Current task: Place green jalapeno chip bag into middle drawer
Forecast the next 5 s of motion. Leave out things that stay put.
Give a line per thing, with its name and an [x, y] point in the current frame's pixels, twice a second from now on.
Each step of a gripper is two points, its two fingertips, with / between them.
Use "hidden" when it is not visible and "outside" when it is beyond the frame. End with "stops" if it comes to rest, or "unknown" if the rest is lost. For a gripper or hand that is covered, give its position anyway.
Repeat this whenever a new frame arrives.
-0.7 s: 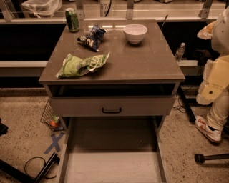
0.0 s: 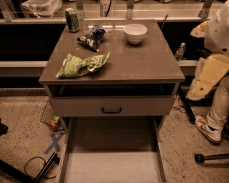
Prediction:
green jalapeno chip bag: [82, 66] [82, 66] [82, 66] [82, 66] [82, 66] [82, 66] [79, 65] [75, 64] [74, 61] [78, 60] [85, 57]
robot gripper: [193, 98]/[190, 93] [172, 91]/[169, 86] [152, 83]/[149, 78] [133, 77]/[131, 72] [120, 77]/[118, 70] [107, 76]/[105, 68] [96, 74]/[94, 65] [88, 71]/[87, 62] [88, 67]/[87, 63] [93, 63]/[92, 60] [102, 59]/[100, 56]

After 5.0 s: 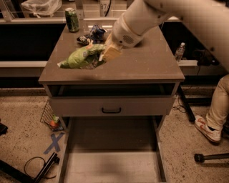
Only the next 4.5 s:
green jalapeno chip bag: [85, 57] [99, 76] [113, 94] [118, 111] [112, 131] [106, 146] [101, 145] [97, 144] stops
robot gripper: [102, 59]/[100, 56] [115, 78]/[114, 74] [129, 96]/[127, 92] [133, 114]/[132, 110] [125, 136]/[124, 132] [118, 154]/[118, 150] [111, 153]/[111, 149] [106, 152]/[106, 148] [104, 152]/[104, 148] [104, 152]/[104, 148]

